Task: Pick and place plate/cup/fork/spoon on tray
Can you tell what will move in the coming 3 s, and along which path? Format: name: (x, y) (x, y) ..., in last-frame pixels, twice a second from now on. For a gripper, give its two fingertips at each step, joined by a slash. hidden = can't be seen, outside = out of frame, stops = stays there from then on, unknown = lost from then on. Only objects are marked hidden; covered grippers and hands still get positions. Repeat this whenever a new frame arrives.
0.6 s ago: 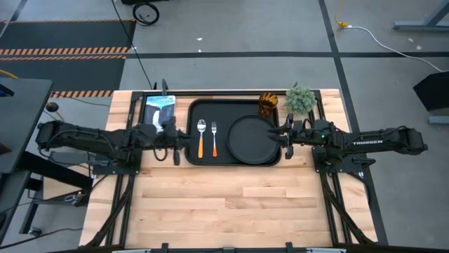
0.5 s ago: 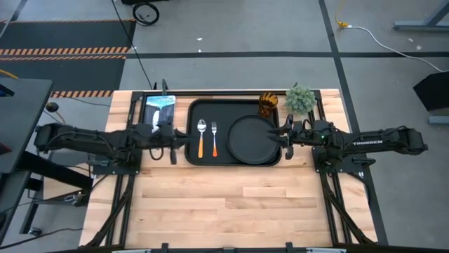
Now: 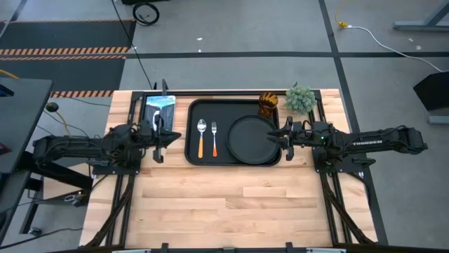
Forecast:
robot's left gripper: (181, 135)/(181, 135) (171, 136)/(171, 136) (174, 140)/(174, 140) stops

